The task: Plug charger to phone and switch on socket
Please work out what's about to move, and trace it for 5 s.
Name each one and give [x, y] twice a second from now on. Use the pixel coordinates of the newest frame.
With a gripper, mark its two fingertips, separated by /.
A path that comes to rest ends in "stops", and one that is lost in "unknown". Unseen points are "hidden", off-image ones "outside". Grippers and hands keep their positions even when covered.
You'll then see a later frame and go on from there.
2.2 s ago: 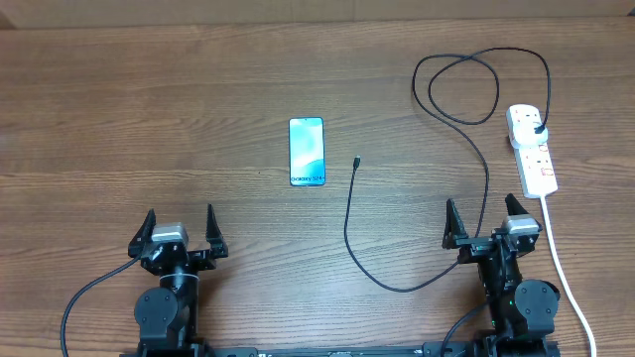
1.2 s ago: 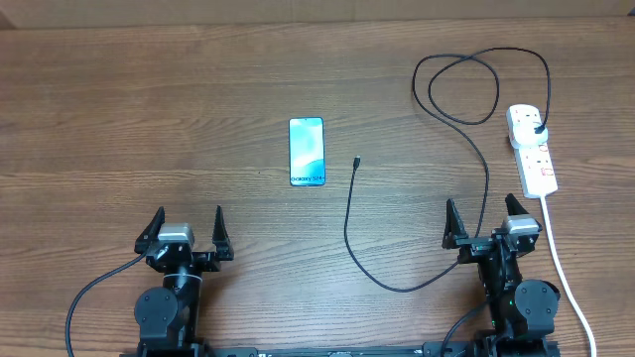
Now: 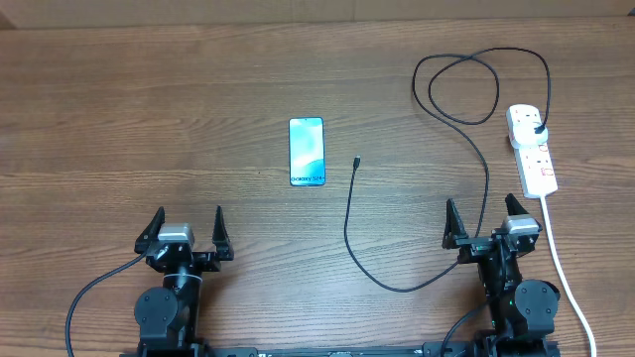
robot's left gripper: [165, 211]/[218, 209] [165, 211]/[218, 209] [166, 211]/[219, 209] [175, 191]/[226, 205] [134, 180]/[200, 182] [180, 143]/[237, 147] [240, 156]/[287, 141] [245, 143]/[299, 132] [266, 128]/[315, 118] [286, 149]/[330, 143] [283, 141]/[326, 137]

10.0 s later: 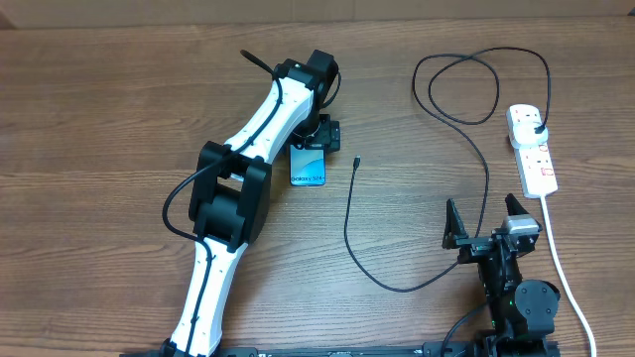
blue-screen smartphone: [307, 152] [307, 152] [307, 152] [306, 153] [306, 154] [309, 161] [325, 176] [344, 167] [347, 144] [347, 124] [349, 122]
robot's left gripper: [287, 152]/[328, 151] [288, 153]/[326, 152] [288, 154]/[325, 153] [290, 154]/[324, 153] [289, 158]/[323, 157] [293, 164]/[327, 161] [311, 186]/[344, 177] [334, 176]/[360, 157] [337, 150]/[351, 120] [346, 134]/[353, 100] [347, 133]/[353, 98]
robot's right gripper: [452, 202]/[505, 196] [452, 202]/[505, 196] [451, 202]/[505, 196] [452, 202]/[505, 196] [452, 202]/[505, 196] [452, 202]/[505, 196] [452, 202]/[505, 196] [452, 202]/[505, 196] [425, 216]/[469, 193] [411, 235]/[442, 218] [406, 200]/[438, 198]

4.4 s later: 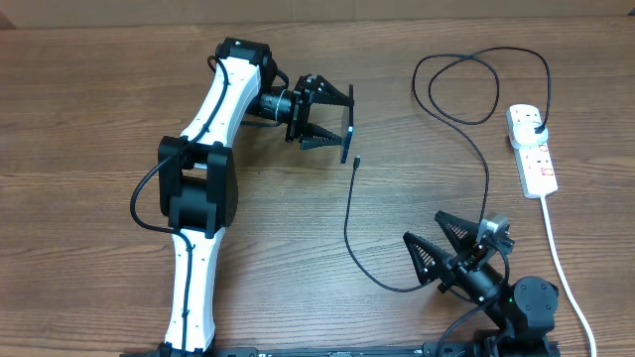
robot's right gripper: [408, 235]/[437, 216] [414, 209]/[449, 205] [380, 206]/[393, 209] [390, 201]/[436, 207] [363, 166]/[411, 170] [325, 157]/[372, 151] [332, 135]/[376, 136] [334, 132]/[365, 134] [339, 130]/[364, 131] [345, 127]/[361, 128] [349, 127]/[358, 128]

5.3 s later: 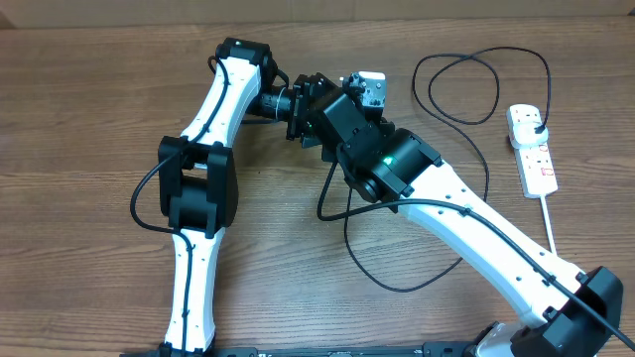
blue-screen smartphone: hidden hidden [361, 109] hidden hidden hidden hidden hidden hidden hidden [306, 115]
robot's left gripper: [347, 133]/[353, 97] [346, 135]/[354, 95] [347, 135]/[354, 87] [348, 127]/[353, 95] [349, 120]/[352, 102] [350, 117]/[352, 105] [350, 115]/[351, 106] [349, 118]/[352, 103] [350, 114]/[351, 107] [350, 112]/[351, 111] [323, 116]/[324, 115]
robot's right gripper: [350, 127]/[356, 128] [353, 128]/[354, 128] [362, 125]/[362, 125] [359, 123]/[359, 123] [354, 127]/[354, 127] [351, 124]/[351, 124] [346, 122]/[346, 122] [348, 121]/[348, 121] [349, 121]/[349, 122] [345, 98]/[352, 135] [323, 113]/[371, 134]

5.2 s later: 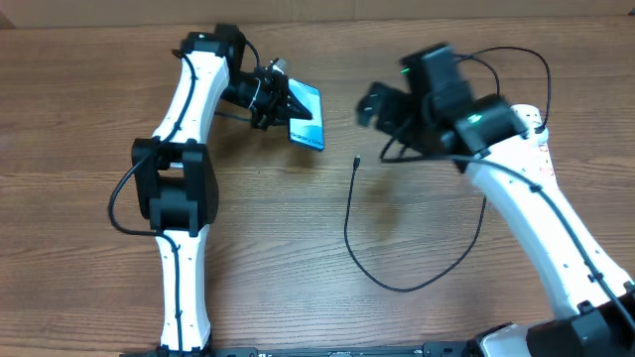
blue-screen smartphone: [306, 115] [242, 78] [240, 85] stops
robot's left gripper: [310, 116]/[311, 116] [247, 85]/[248, 84] [243, 93]/[244, 93] stops
robot's right gripper: [362, 111]/[407, 132] [350, 160]/[393, 171] [360, 154]/[381, 159] [350, 158]/[373, 162] [355, 164]/[378, 168] [350, 172]/[369, 174] [355, 172]/[364, 173] [356, 171]/[359, 172] stops

